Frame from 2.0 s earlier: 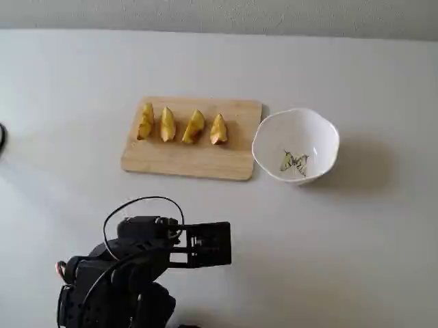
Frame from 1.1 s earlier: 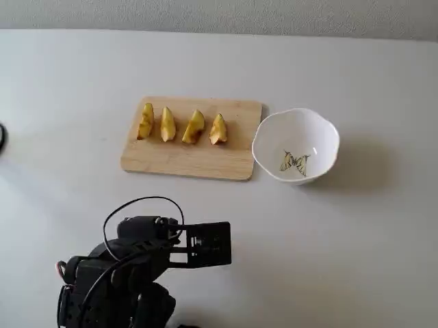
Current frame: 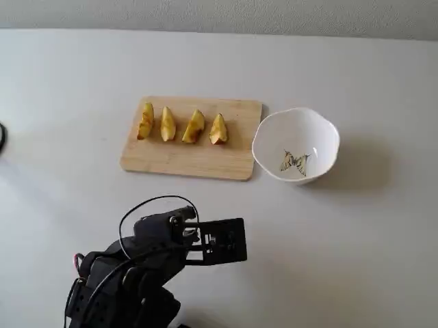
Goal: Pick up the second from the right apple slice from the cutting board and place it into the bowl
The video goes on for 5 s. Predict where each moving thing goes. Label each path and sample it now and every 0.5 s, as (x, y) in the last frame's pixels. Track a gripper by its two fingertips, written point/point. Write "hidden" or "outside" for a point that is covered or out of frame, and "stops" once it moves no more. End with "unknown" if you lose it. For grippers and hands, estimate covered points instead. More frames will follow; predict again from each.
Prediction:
apple slice with red peel: (194, 127) (194, 127) (194, 127) (194, 127) (196, 127) (201, 125) (201, 124) (205, 126) (204, 124) (204, 122) (203, 104)
gripper: (198, 226)/(197, 214) (171, 195)/(156, 167) (185, 135)/(164, 108) (197, 137)/(177, 114) (201, 145)/(189, 131) (200, 141)/(189, 128) (196, 144)/(175, 129) (213, 133)/(190, 118) (212, 129)/(190, 114) (220, 125)/(213, 121) (216, 105)/(209, 98)

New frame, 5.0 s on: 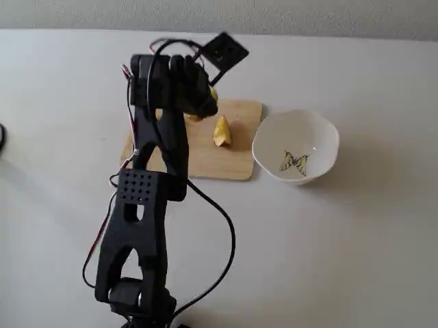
apple slice with red peel: (203, 104) (278, 120) (307, 161) stops
gripper: (216, 105)/(209, 98) (301, 125)/(297, 115) (306, 130)/(285, 87) (152, 4)/outside outside (163, 195)/(162, 195) (184, 231)/(184, 231) stops

